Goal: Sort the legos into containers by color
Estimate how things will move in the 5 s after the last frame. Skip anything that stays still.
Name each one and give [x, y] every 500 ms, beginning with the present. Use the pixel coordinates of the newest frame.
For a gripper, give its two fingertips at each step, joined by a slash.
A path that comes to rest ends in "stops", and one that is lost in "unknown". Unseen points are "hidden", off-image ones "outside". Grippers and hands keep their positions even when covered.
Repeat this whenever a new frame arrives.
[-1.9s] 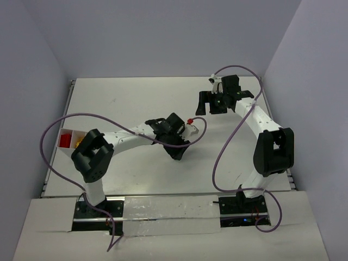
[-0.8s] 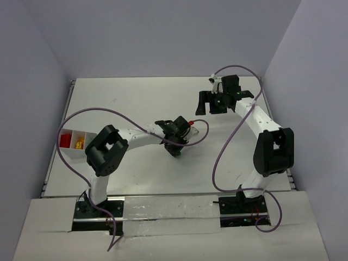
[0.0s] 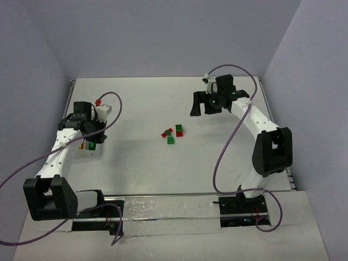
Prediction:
green lego brick: [103, 138] [92, 142] [92, 144] hidden hidden hidden [92, 145] stops
green lego brick: [179, 128] [179, 128] [179, 128] [179, 128] [179, 128] hidden hidden hidden [167, 121] [167, 125] [167, 128]
large red lego piece: [179, 132] [179, 132] [179, 132] [179, 132] [179, 132] [179, 132] [179, 132] [175, 129] [172, 127] [170, 130] [169, 133]
robot's left gripper: [103, 140]/[103, 140] [87, 144]/[88, 144] [89, 132]/[97, 134] [152, 129]/[157, 133] [174, 125]/[186, 130] [175, 127]/[188, 131] [173, 127]/[184, 130] [177, 125]/[182, 127] [167, 113]/[171, 115] [166, 127]/[167, 129] [166, 129]/[166, 131]
robot's right gripper: [191, 115]/[205, 113] [191, 115]/[205, 113] [190, 115]/[205, 113] [192, 115]/[206, 112] [203, 112]/[218, 111] [208, 111]/[223, 112] [208, 111]/[223, 113] [207, 112]/[222, 114] [197, 117]/[206, 116] [178, 135]/[180, 126] [173, 134]/[173, 127]

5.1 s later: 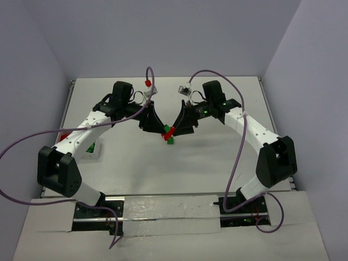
green lego brick: [166, 128] [159, 125] [138, 111] hidden hidden [90, 145] [90, 145] hidden hidden [90, 145] [90, 145]
large red lego piece: [169, 133] [168, 135] [168, 135] [168, 132] [164, 127] [161, 123] [154, 114] [150, 115] [149, 115] [140, 109] hidden
robot's left gripper: [166, 129]/[166, 132] [164, 129]/[164, 132] [129, 114]/[132, 116] [93, 139]/[100, 140] [84, 141]/[93, 142] [99, 124]/[112, 127] [130, 117]/[138, 126] [144, 115]/[151, 125] [147, 114]/[150, 118] [138, 108]/[141, 112] [92, 116]/[94, 121]
robot's right gripper: [172, 134]/[172, 127] [170, 133]/[170, 131] [171, 136]/[171, 134] [170, 132]/[172, 130] [170, 132]/[172, 129] [164, 123]/[165, 122] [157, 110]/[156, 114] [152, 112]/[151, 117] [152, 113]/[150, 117] [153, 111]/[150, 122] [163, 107]/[160, 115]

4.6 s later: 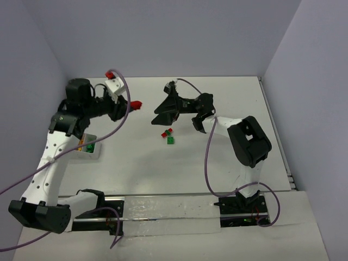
large red lego piece: [134, 105] hidden hidden [63, 129] [63, 128] [64, 127] [65, 127] [66, 129] [67, 132] stops
robot's left gripper: [131, 104]/[134, 108] [88, 117]/[90, 122] [66, 124]/[67, 129] [61, 126]/[62, 131] [59, 123]/[60, 128] [62, 124]/[62, 128] [64, 124]/[64, 128] [64, 125]/[64, 129] [66, 128]/[66, 133] stops
robot's right gripper: [154, 111]/[151, 122] [163, 107]/[160, 116] [167, 109]/[164, 118] [170, 107]/[167, 117] [173, 107]/[170, 116] stops

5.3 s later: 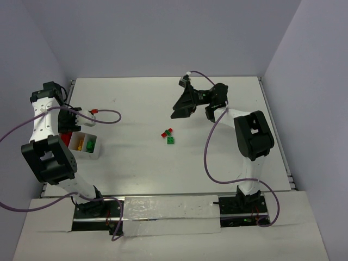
robot's left gripper: [67, 123]/[66, 133] [63, 109]/[62, 125] [81, 81]/[90, 100] [113, 101]/[127, 109] [106, 99]/[122, 103] [121, 112]/[135, 119] [146, 127]/[156, 132] [164, 136]/[175, 142] [166, 140]/[176, 144] [169, 140]/[176, 143] [164, 140]/[169, 142]
robot's right gripper: [173, 109]/[170, 117] [173, 109]/[170, 117] [171, 102]/[171, 111] [172, 132]/[183, 125] [170, 148]/[181, 139] [169, 149]/[180, 140] [178, 147]/[190, 140] [191, 139]/[204, 135] [193, 137]/[206, 133] stops

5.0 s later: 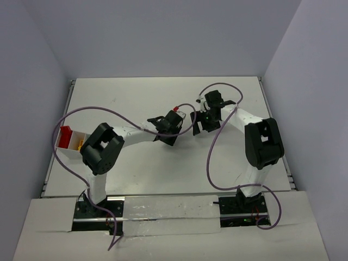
robot's left gripper: [167, 140]/[172, 142] [123, 122]/[128, 125] [89, 138]/[96, 140] [83, 139]/[90, 141] [84, 139]/[91, 141] [87, 135]/[98, 138] [153, 129]/[158, 132] [163, 127]/[170, 128] [162, 131]/[172, 131] stops
robot's right gripper: [194, 134]/[208, 131] [189, 132]/[203, 127] [186, 134]/[200, 128] [186, 134]/[200, 128] [186, 133]/[200, 128] [186, 133]/[200, 128] [189, 131]/[203, 127] [196, 128]/[210, 125] [197, 129]/[211, 126] stops

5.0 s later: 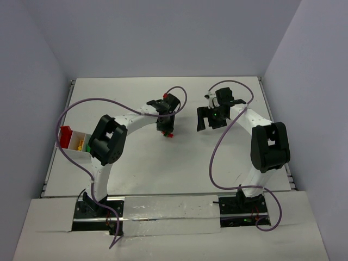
small green lego brick: [166, 133] [166, 135] [166, 136] [167, 134] [167, 131] [167, 130] [167, 129] [164, 127] [158, 127] [155, 128] [153, 130]
small red lego brick: [164, 133] [163, 134] [164, 135] [166, 133] [169, 131] [170, 130] [170, 129] [167, 127] [161, 127] [159, 128] [157, 130]
small red lego brick: [170, 135] [170, 136] [171, 137] [171, 134] [173, 130] [173, 128] [173, 127] [170, 125] [168, 128] [167, 132] [167, 138]
robot's left gripper: [165, 132]/[170, 132] [166, 133]/[169, 133] [167, 135]/[169, 135] [164, 120]/[166, 121] [169, 128]/[170, 127] [170, 127]/[171, 126] [170, 125]/[170, 125] [167, 124]/[168, 123] [157, 123]/[158, 122] [157, 124]/[158, 123] [157, 127]/[157, 126]
robot's right gripper: [198, 130]/[212, 128] [198, 130]/[212, 128] [197, 130]/[212, 128] [190, 127]/[201, 124] [176, 133]/[180, 121] [171, 133]/[173, 125] [171, 129]/[173, 126] [170, 127]/[172, 124] [169, 129]/[170, 126] [165, 133]/[166, 131] [165, 138]/[166, 136]

